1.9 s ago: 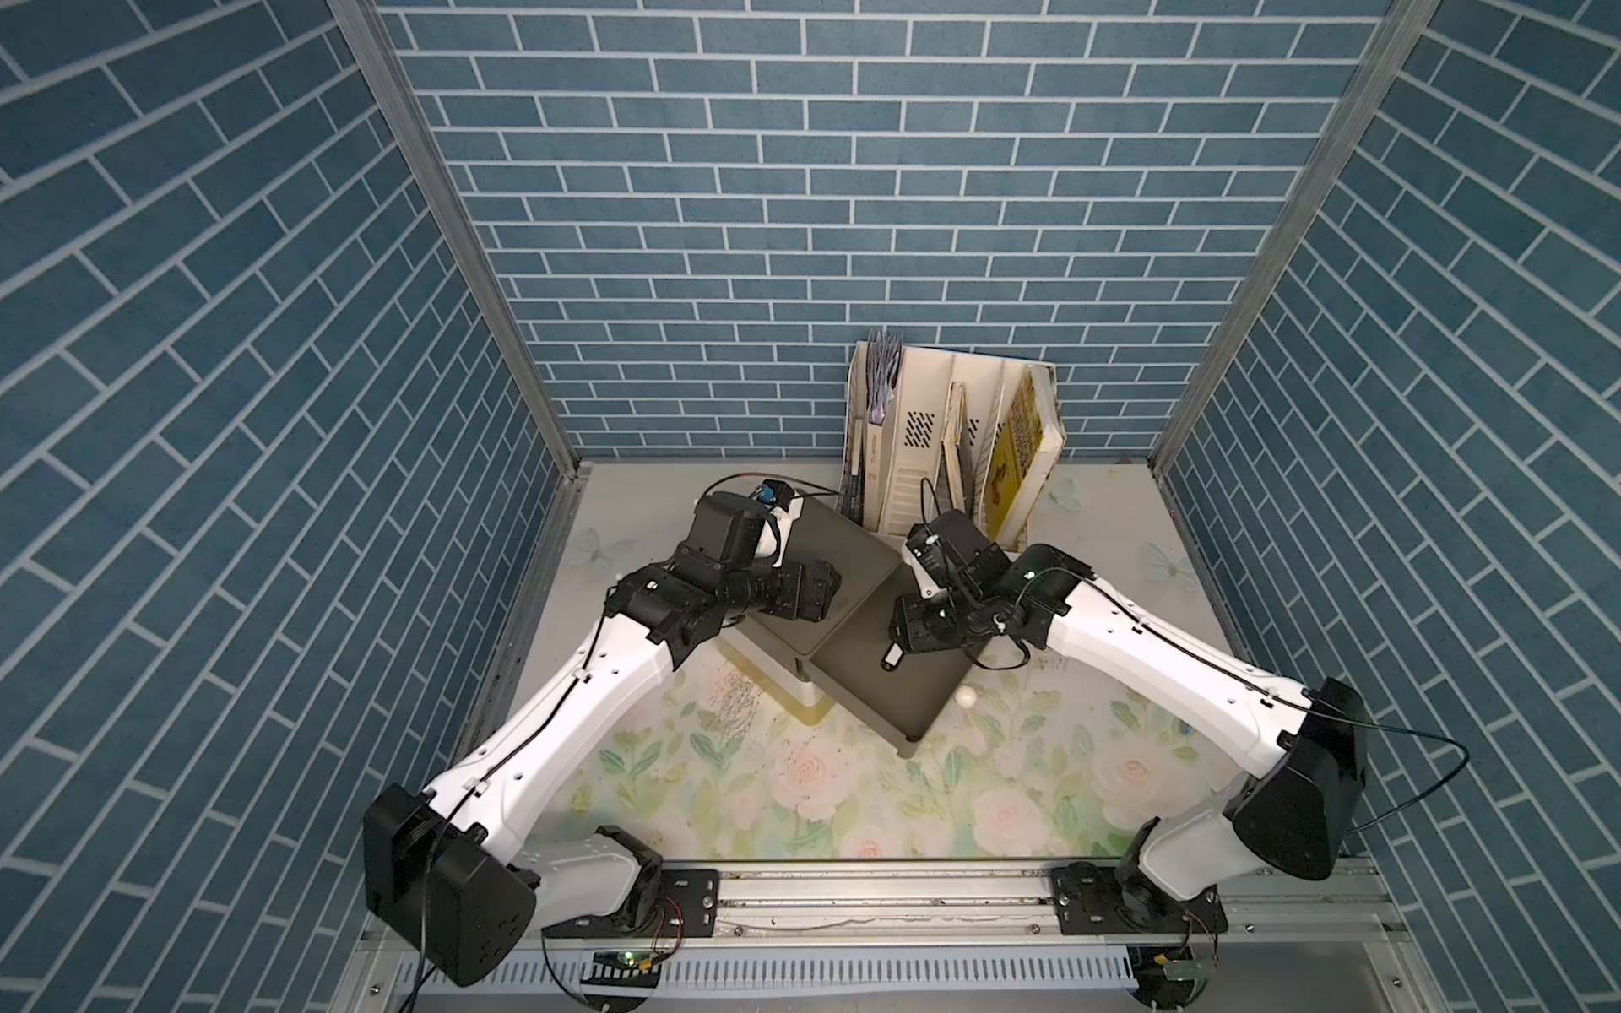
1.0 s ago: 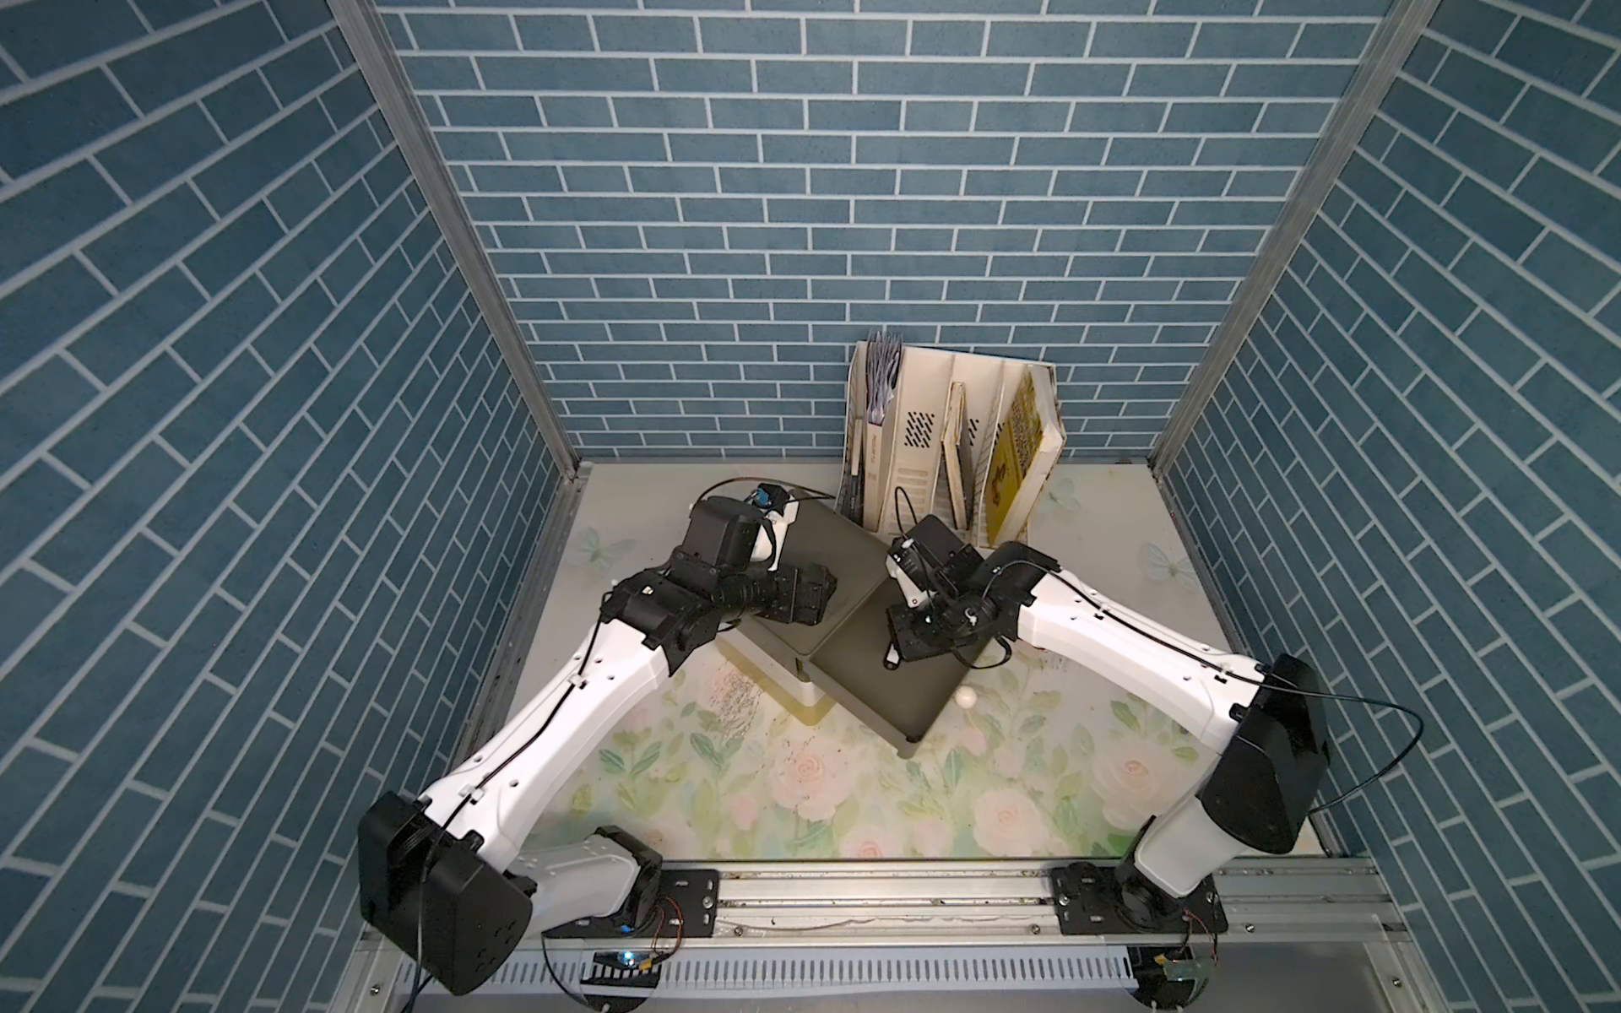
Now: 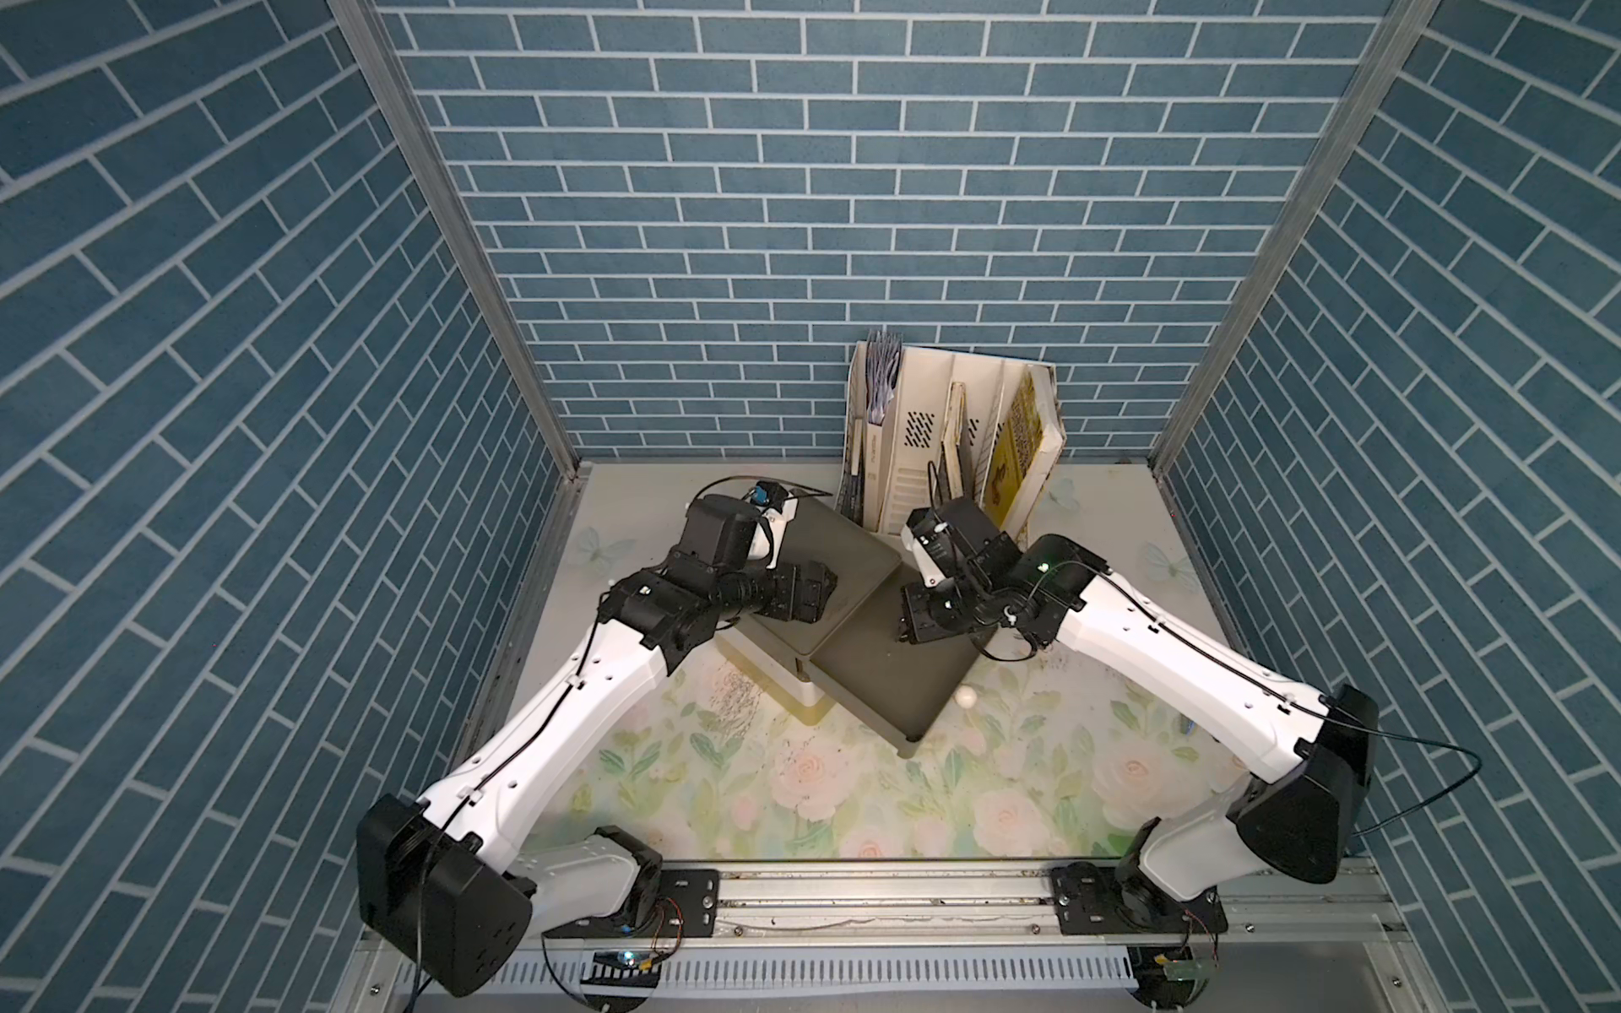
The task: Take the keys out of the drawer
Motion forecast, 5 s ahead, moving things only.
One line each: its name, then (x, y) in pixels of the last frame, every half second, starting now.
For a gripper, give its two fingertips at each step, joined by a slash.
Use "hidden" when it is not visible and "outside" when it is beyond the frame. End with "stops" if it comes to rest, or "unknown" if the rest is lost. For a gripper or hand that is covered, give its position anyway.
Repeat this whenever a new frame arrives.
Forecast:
key with black tag: (904, 628) (912, 588) (932, 547) (971, 553) (1010, 559) (1046, 577) (1051, 633) (1049, 669) (1049, 677) (1038, 660) (1026, 652)
robot's left gripper: (773, 567)/(834, 581) (779, 564)/(839, 579) (791, 555)/(849, 572) (804, 545)/(861, 562) (838, 551)/(893, 571) (863, 571)/(918, 593) (880, 582)/(936, 607) (895, 594)/(951, 622) stops
robot's right gripper: (908, 616)/(908, 616) (918, 578)/(918, 578) (938, 536)/(938, 536) (983, 516)/(983, 516) (1017, 526)/(1017, 526) (1053, 567)/(1053, 567) (1058, 621)/(1058, 621) (1057, 660)/(1057, 660) (1046, 664)/(1046, 664) (1028, 636)/(1028, 636) (1016, 635)/(1016, 635)

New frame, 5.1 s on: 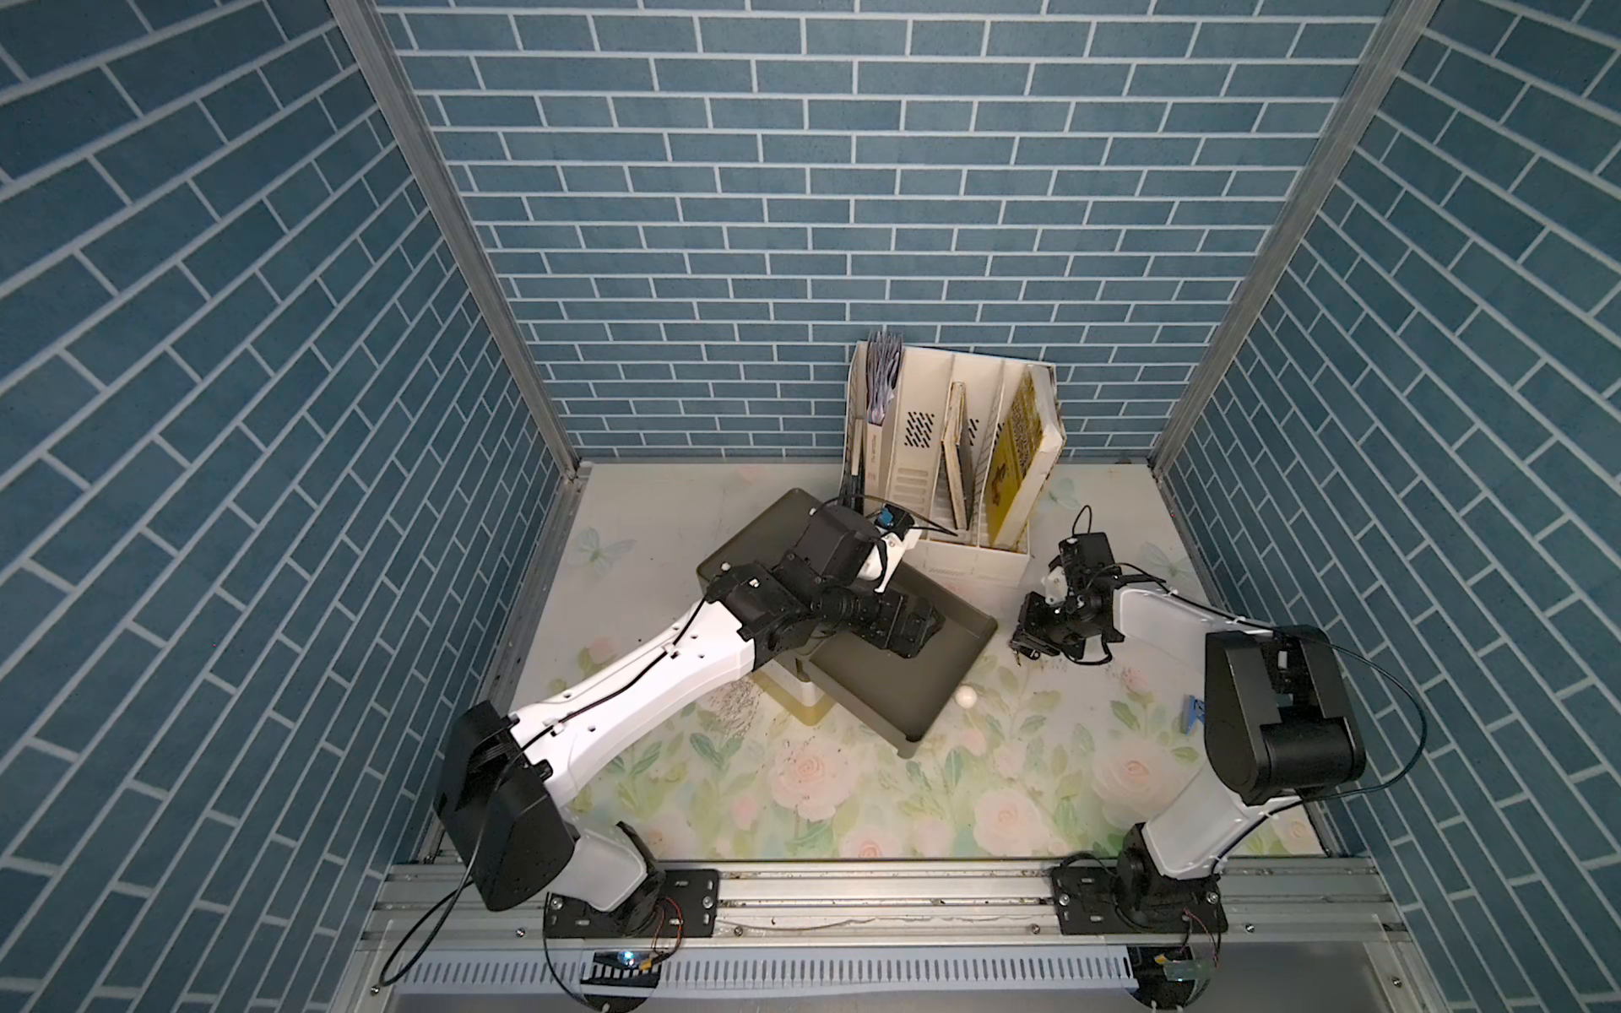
dark grey drawer with white knob: (904, 653) (904, 653) (904, 653) (904, 653) (904, 653) (896, 647) (882, 638) (853, 617) (834, 605) (819, 596) (810, 590)
robot's left gripper: (883, 592)/(941, 622) (881, 588)/(939, 618) (862, 567)/(921, 594) (803, 540)/(864, 557) (795, 556)/(855, 571) (794, 562)/(853, 577) stops
robot's right gripper: (1014, 634)/(1016, 635) (1011, 623)/(1020, 628) (1022, 600)/(1031, 604) (1017, 628)/(1029, 635) (976, 679)/(987, 685) (967, 668)/(978, 674) (955, 657)/(966, 664) (926, 637)/(937, 643) (900, 610)/(911, 615) (879, 605)/(890, 610) (873, 608)/(883, 613)

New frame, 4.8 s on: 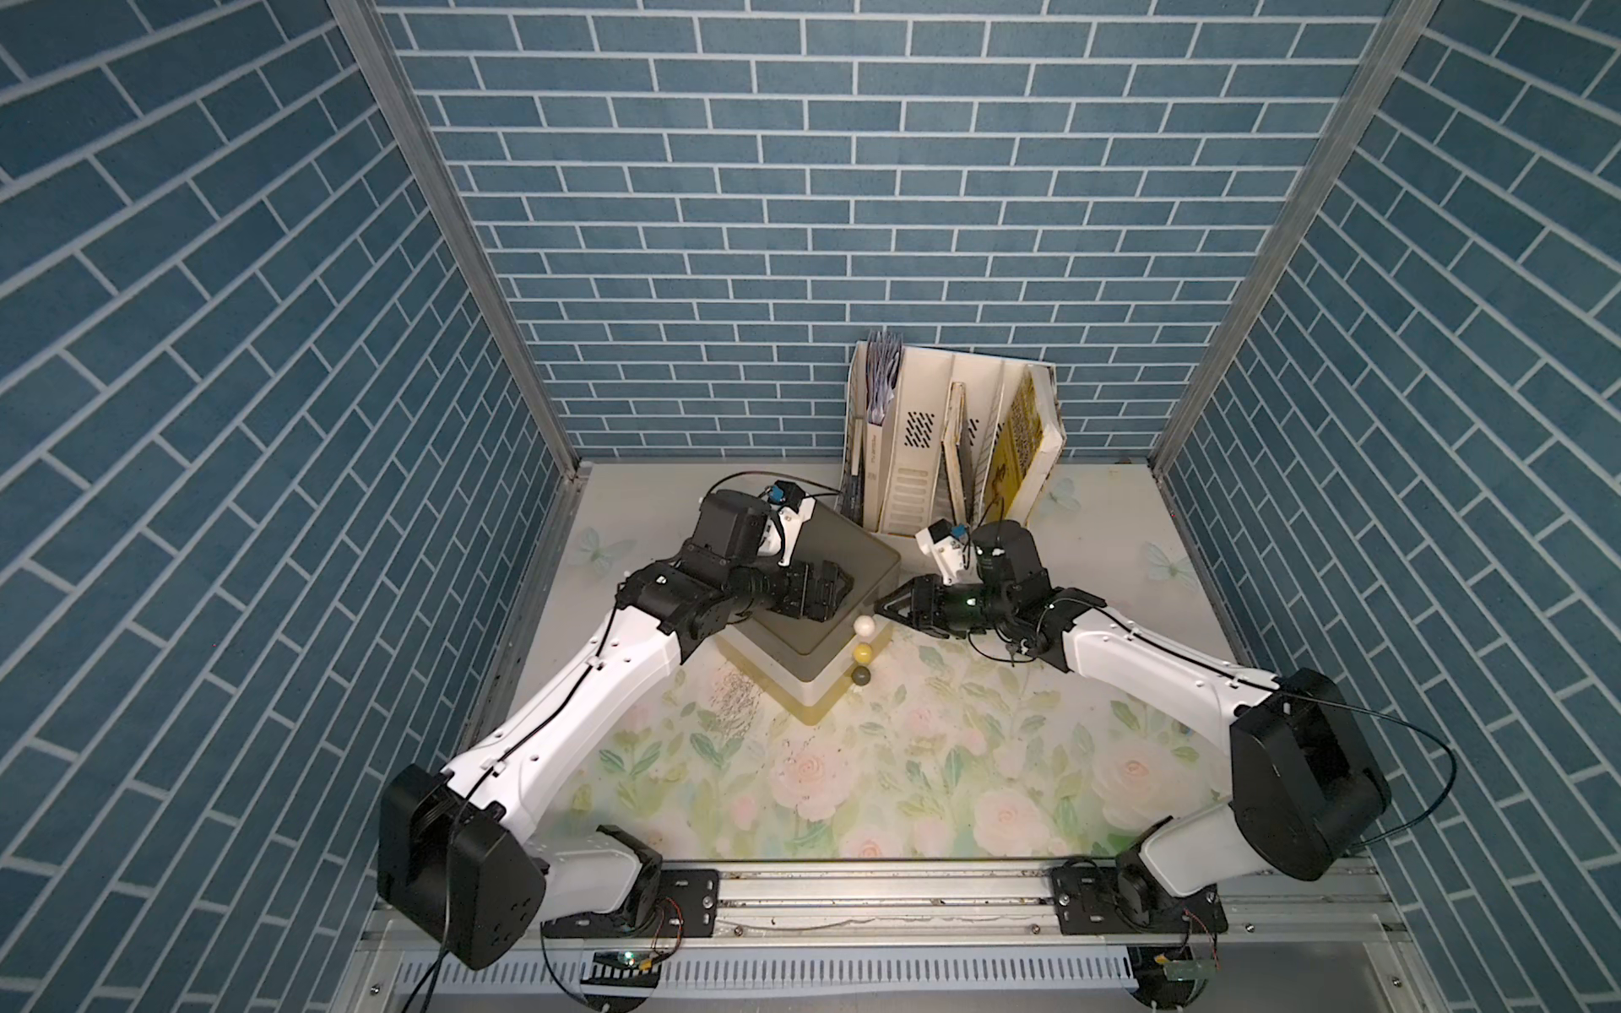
white drawer with yellow knob: (810, 615) (810, 615) (810, 615) (810, 615) (810, 615) (810, 615) (810, 615) (812, 616) (813, 618) (829, 628) (856, 645)
robot's right gripper: (876, 607)/(887, 611) (872, 608)/(882, 613) (890, 602)/(901, 607) (924, 615)/(937, 622) (892, 654)/(904, 659) (866, 654)/(878, 659) (858, 649)/(870, 654) (857, 648)/(868, 654) (858, 647)/(865, 650) (876, 659)/(883, 663) (904, 683)/(911, 687)

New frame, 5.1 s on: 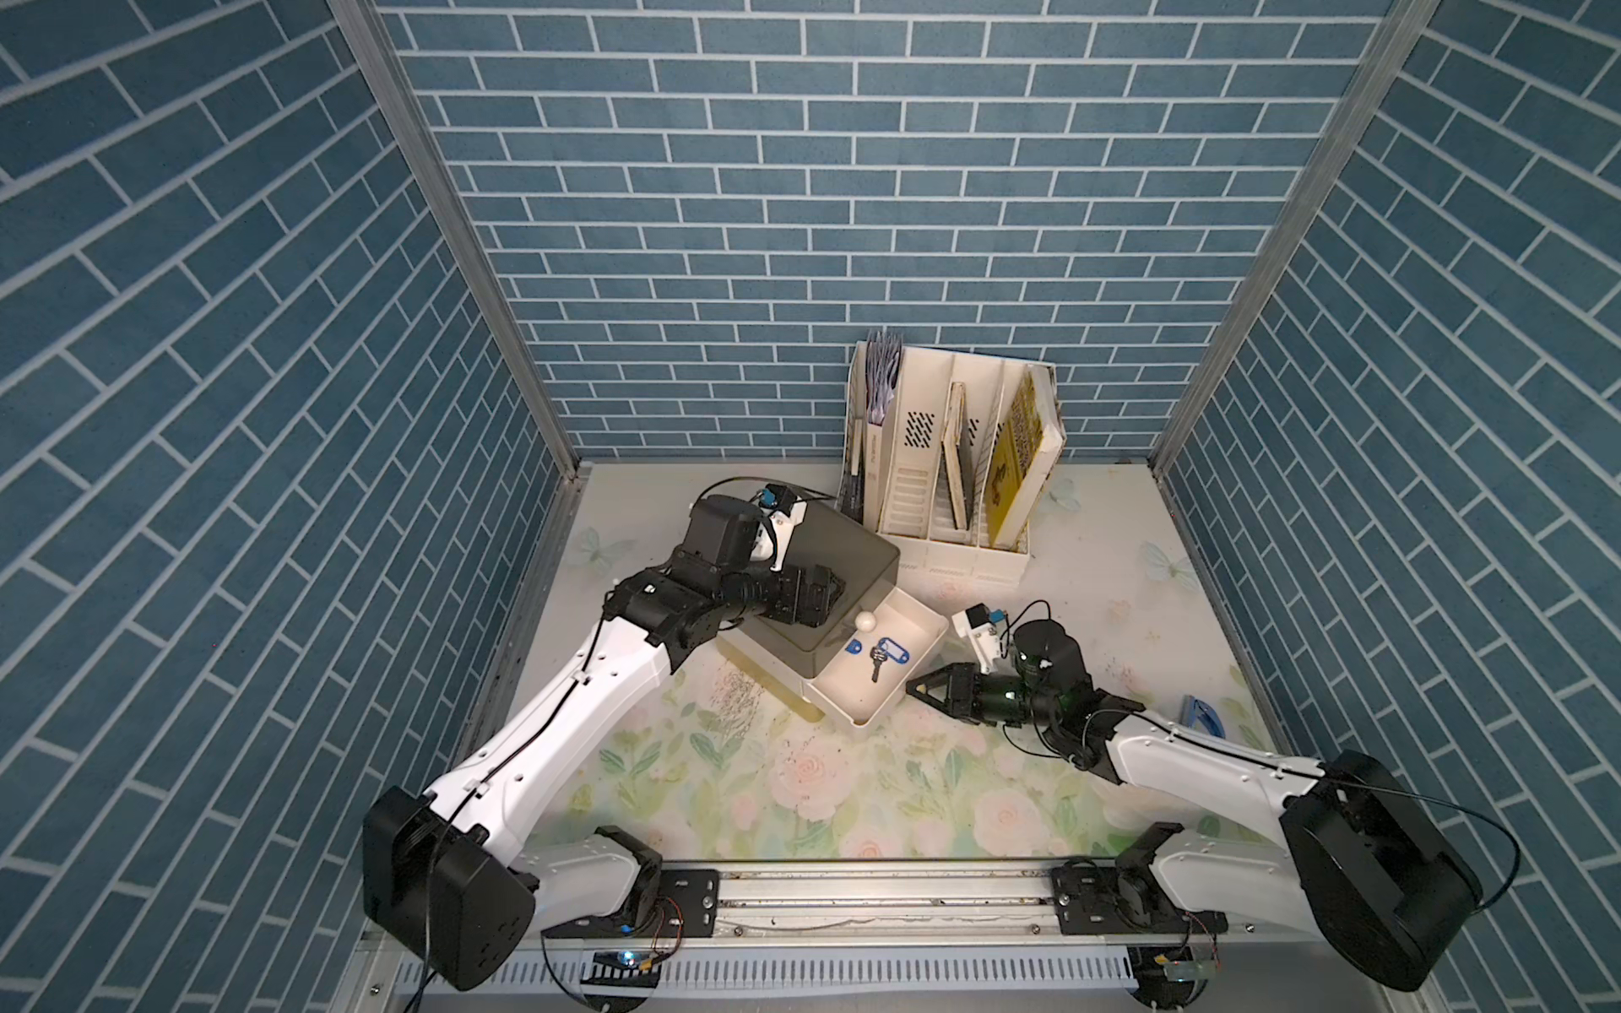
white drawer with yellow knob: (861, 648) (873, 656) (885, 664) (897, 671) stops
key with blue and white tag: (889, 656) (900, 664) (911, 671) (922, 679) stops
key with solid blue tag: (843, 646) (852, 653) (860, 659) (869, 666) stops
robot's left gripper: (783, 570)/(842, 586) (782, 570)/(842, 585) (782, 570)/(842, 585) (782, 570)/(842, 585) (782, 569)/(842, 583) (783, 569)/(842, 583) (791, 543)/(850, 561) (795, 537)/(851, 559) (793, 559)/(849, 580) stops
robot's right gripper: (909, 686)/(916, 689) (930, 698)/(937, 701) (941, 709)/(948, 712) (948, 711)/(955, 715) (950, 716)/(961, 721) (958, 710)/(974, 717) (959, 640)/(980, 645) (919, 616)/(944, 619) (906, 653)/(933, 653) (908, 673)/(929, 672) (905, 677)/(924, 677)

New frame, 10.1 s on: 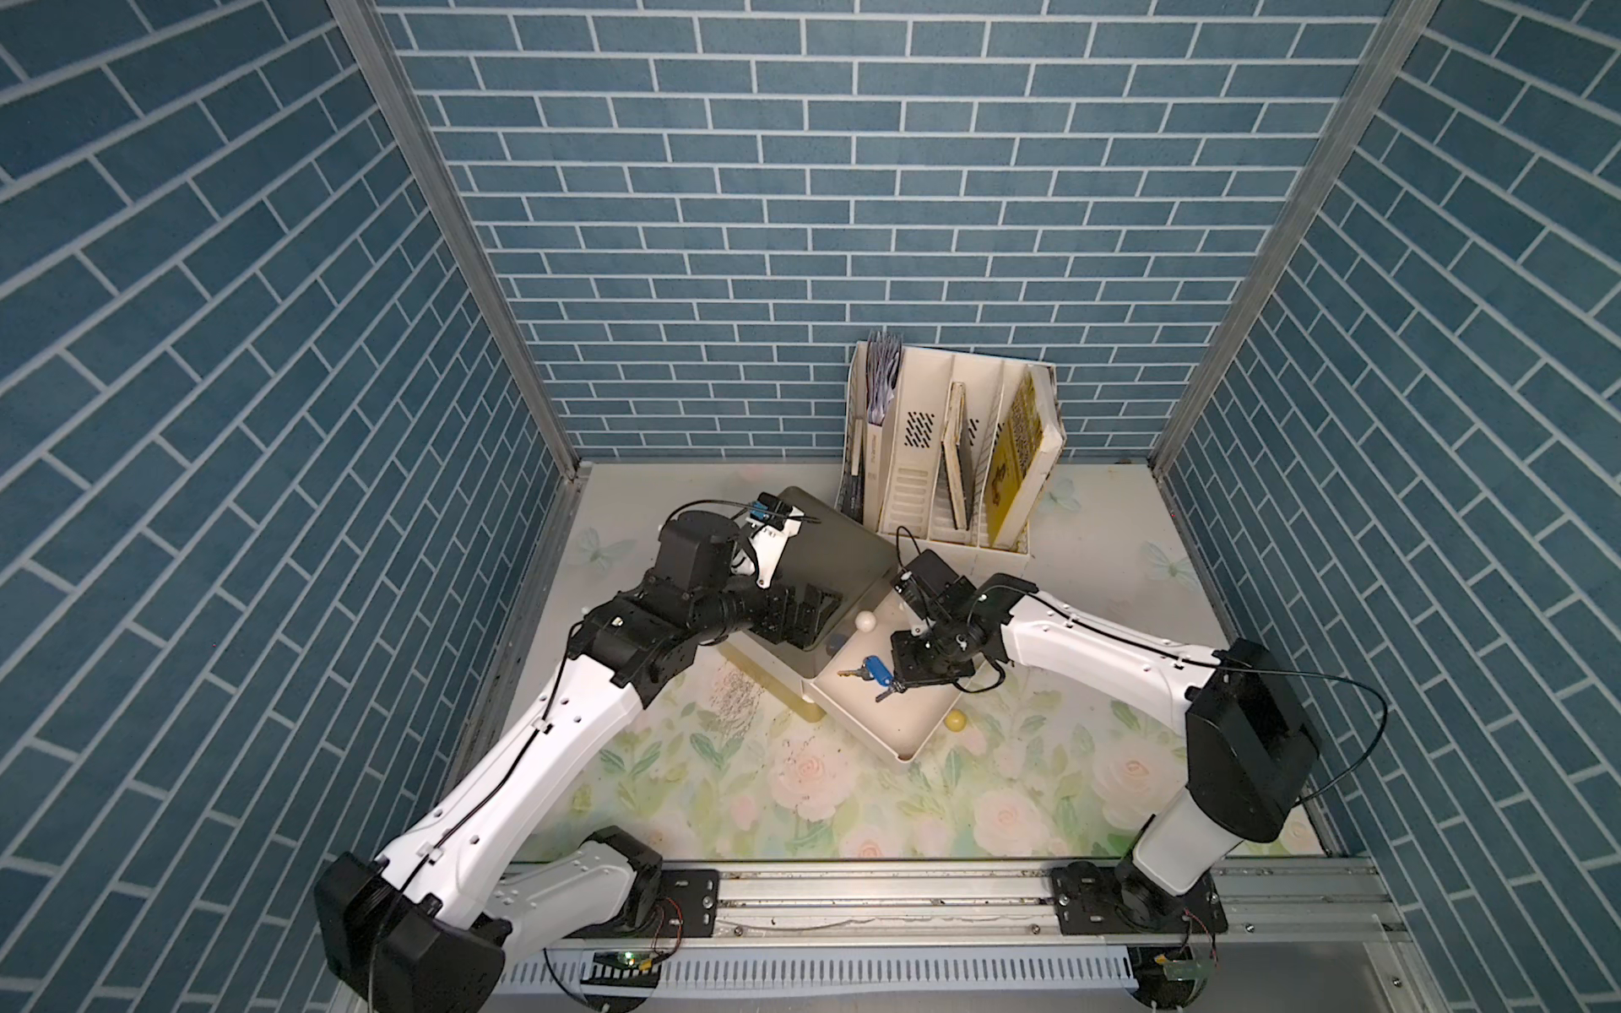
key with blue and white tag: (899, 684) (899, 684) (913, 662) (924, 620) (968, 591) (1018, 593) (1020, 633) (1019, 669) (1008, 683) stops
robot's left gripper: (783, 572)/(840, 599) (781, 577)/(838, 605) (782, 572)/(839, 601) (789, 562)/(844, 593) (805, 550)/(859, 584) (857, 559)/(910, 599) (905, 591)/(956, 639) (927, 617)/(977, 668) stops
robot's right gripper: (894, 675)/(909, 675) (901, 670)/(901, 670) (915, 645)/(915, 645) (931, 603)/(931, 603) (977, 567)/(977, 567) (1025, 576)/(1025, 576) (1041, 626)/(1041, 626) (1029, 674)/(1029, 674) (1006, 679)/(1006, 679) (1030, 676)/(1030, 676) (1045, 677)/(1045, 677)

